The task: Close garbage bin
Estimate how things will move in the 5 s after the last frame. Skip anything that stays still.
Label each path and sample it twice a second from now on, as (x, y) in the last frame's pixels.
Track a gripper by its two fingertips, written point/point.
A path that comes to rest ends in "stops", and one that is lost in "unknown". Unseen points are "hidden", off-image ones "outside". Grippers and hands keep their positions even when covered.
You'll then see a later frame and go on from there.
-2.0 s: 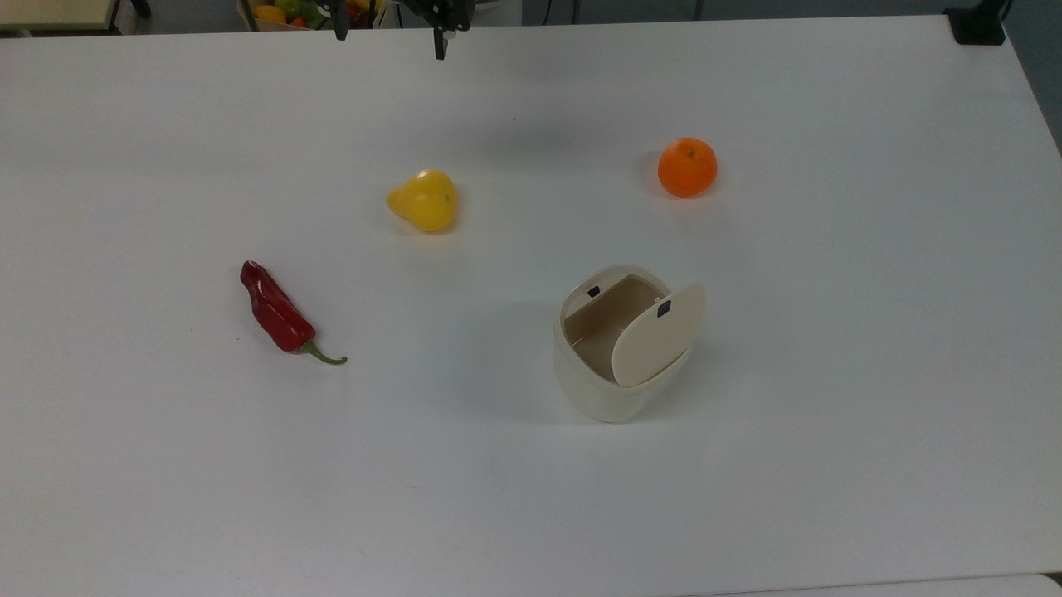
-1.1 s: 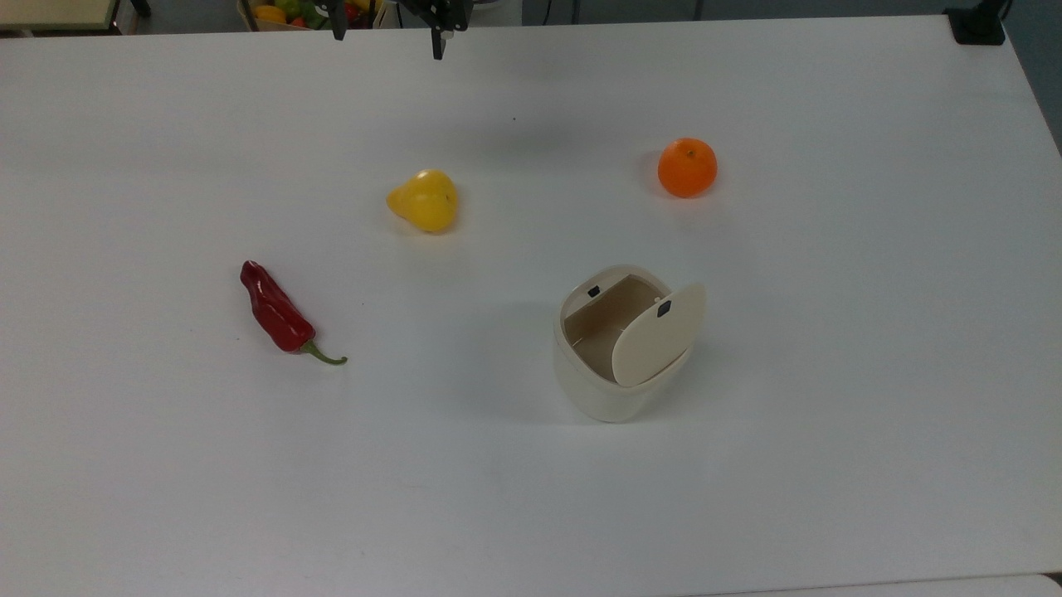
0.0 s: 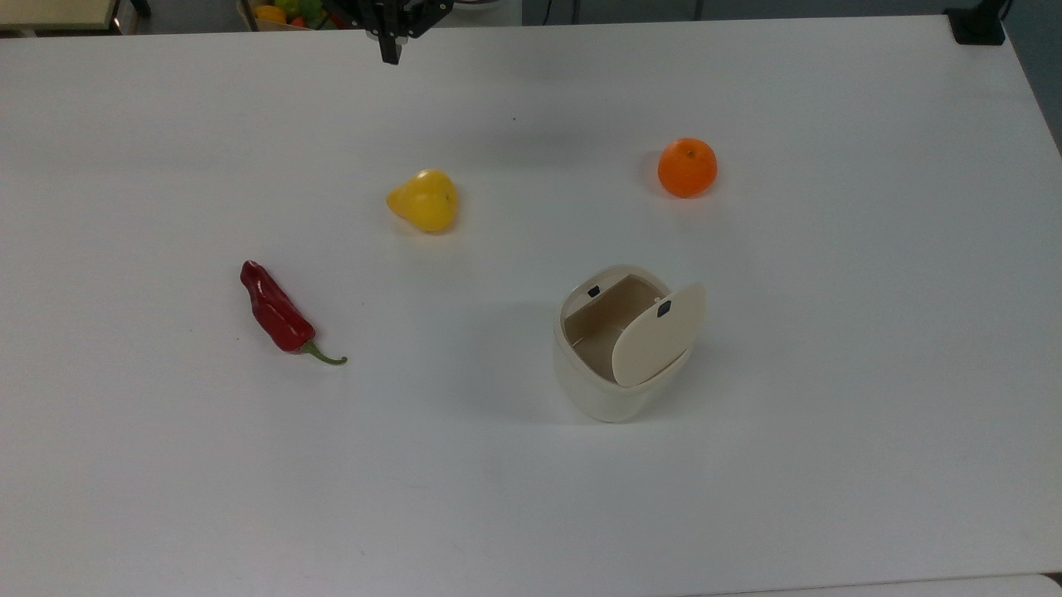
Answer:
gripper: (396, 64)/(397, 64) (405, 118)/(406, 118) (487, 171)/(488, 171) (583, 251)/(584, 251) (640, 280)/(641, 280) (687, 313)/(688, 313) (693, 327)/(693, 326) (679, 309)/(680, 308) (677, 303)/(678, 302) (675, 297)/(676, 297) (683, 329)/(684, 329)

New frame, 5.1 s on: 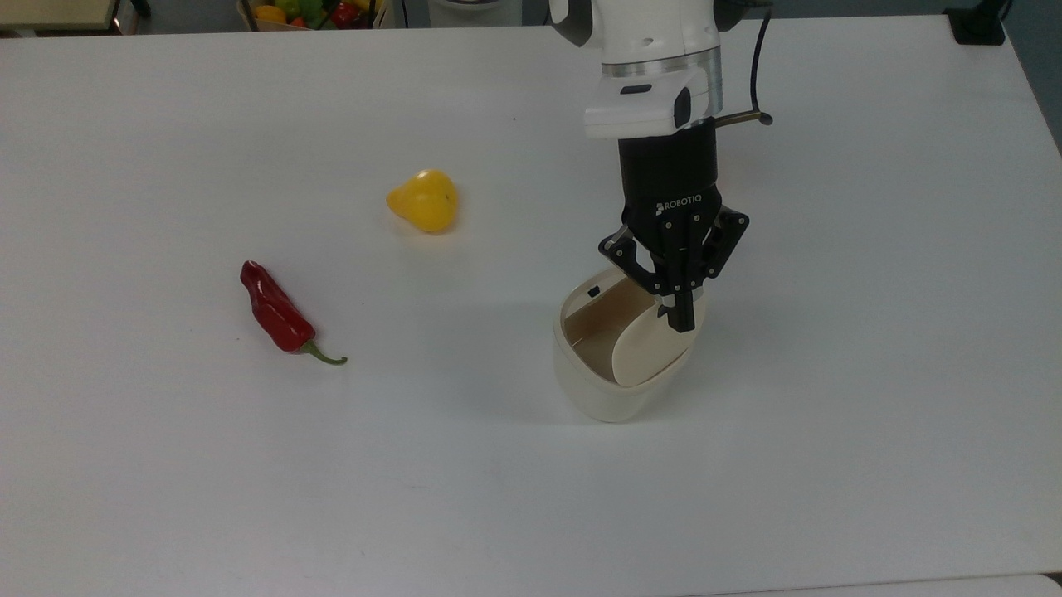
cream garbage bin lid: (659, 335) (651, 330) (639, 326) (629, 324) stops
gripper: (683, 333)/(684, 333) (666, 323)/(667, 323) (646, 310)/(647, 310) (603, 301)/(604, 301) (599, 303)/(599, 303) (598, 307)/(598, 307) (598, 308)/(599, 307) (608, 283)/(608, 283) (538, 187)/(539, 186) (437, 76)/(437, 76) (409, 62)/(415, 63)

